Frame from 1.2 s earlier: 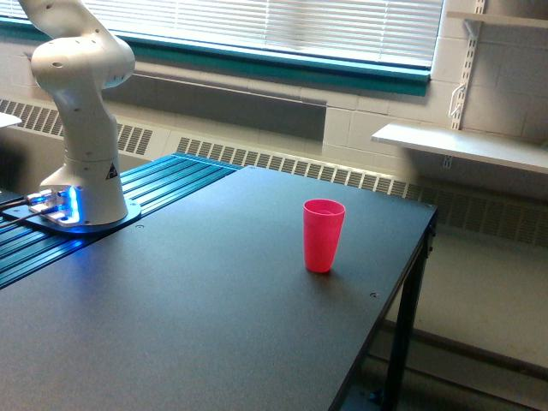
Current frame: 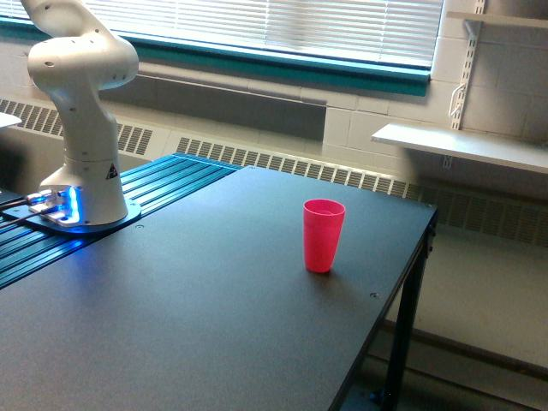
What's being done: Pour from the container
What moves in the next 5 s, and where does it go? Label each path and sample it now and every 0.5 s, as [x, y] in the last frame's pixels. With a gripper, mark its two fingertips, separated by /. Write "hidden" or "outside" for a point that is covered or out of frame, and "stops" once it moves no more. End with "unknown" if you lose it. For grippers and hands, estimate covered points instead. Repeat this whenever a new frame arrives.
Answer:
clear plastic cup: hidden hidden hidden [310, 3] [297, 32] [286, 72] [287, 107] [298, 119] [315, 111] [324, 111] [337, 108]
wrapped striped candy: hidden hidden hidden [303, 11] [291, 40] [283, 79] [284, 116] [298, 127] [316, 120] [323, 120] [337, 117]
wrapped striped candy: hidden hidden hidden [310, 7] [297, 36] [287, 77] [287, 113] [301, 124] [320, 115] [326, 116] [338, 114]
wrapped striped candy: hidden hidden hidden [298, 17] [285, 46] [275, 84] [276, 119] [290, 127] [309, 119] [317, 119] [330, 117]
wrapped striped candy: hidden hidden hidden [292, 14] [279, 43] [269, 81] [270, 113] [285, 121] [306, 110] [313, 111] [323, 111]
wrapped striped candy: hidden hidden hidden [290, 9] [277, 41] [266, 84] [266, 116] [281, 122] [302, 110] [309, 111] [319, 112]
wrapped striped candy: hidden hidden hidden [301, 15] [288, 43] [278, 81] [279, 115] [294, 123] [313, 115] [321, 115] [333, 114]
wrapped striped candy: hidden hidden hidden [297, 9] [284, 39] [274, 78] [275, 111] [290, 118] [310, 107] [317, 108] [328, 109]
gripper: outside outside outside [324, 27]/[327, 27] [304, 58]/[307, 58] [291, 102]/[295, 101] [293, 140]/[296, 140] [301, 153]/[305, 153] [324, 133]/[328, 133] [324, 144]/[328, 145] [345, 136]/[349, 136]

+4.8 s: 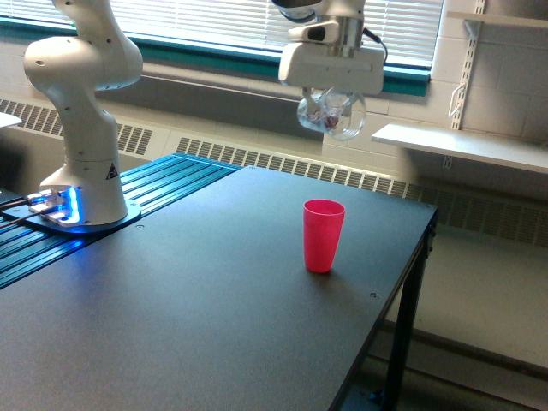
clear plastic cup: [331, 113] [344, 102] [342, 110] [339, 115] [339, 116] [340, 116] [341, 115] [340, 113] [339, 107] [340, 92] [341, 83]
wrapped striped candy: [331, 122] [343, 111] [340, 116] [336, 125] [340, 140] [338, 212] [338, 241] stops
wrapped striped candy: [333, 119] [345, 108] [344, 114] [341, 120] [344, 133] [366, 215] [378, 251] stops
wrapped striped candy: [325, 122] [336, 111] [334, 118] [332, 119] [336, 129] [344, 214] [359, 259] [365, 261] stops
wrapped striped candy: [319, 116] [330, 106] [331, 109] [330, 109] [330, 120] [339, 148] [348, 254] [355, 296] [355, 301] stops
wrapped striped candy: [314, 116] [326, 106] [327, 109] [328, 106] [328, 116] [330, 123] [337, 142] [363, 211] [390, 277] stops
wrapped striped candy: [328, 119] [340, 108] [338, 113] [337, 117] [339, 126] [354, 214] [382, 294] hidden hidden hidden hidden
wrapped striped candy: [324, 113] [334, 103] [334, 106] [333, 109] [332, 126] [341, 176] [391, 281] hidden hidden hidden hidden
gripper: [336, 143]/[340, 144] [350, 132]/[353, 132] [347, 139]/[351, 139] [344, 142]/[348, 142] [343, 143]/[347, 143] [344, 144]/[348, 144] [345, 141]/[349, 141] [343, 140]/[347, 140] [342, 136]/[346, 136] [352, 117]/[355, 117] [346, 119]/[349, 118]

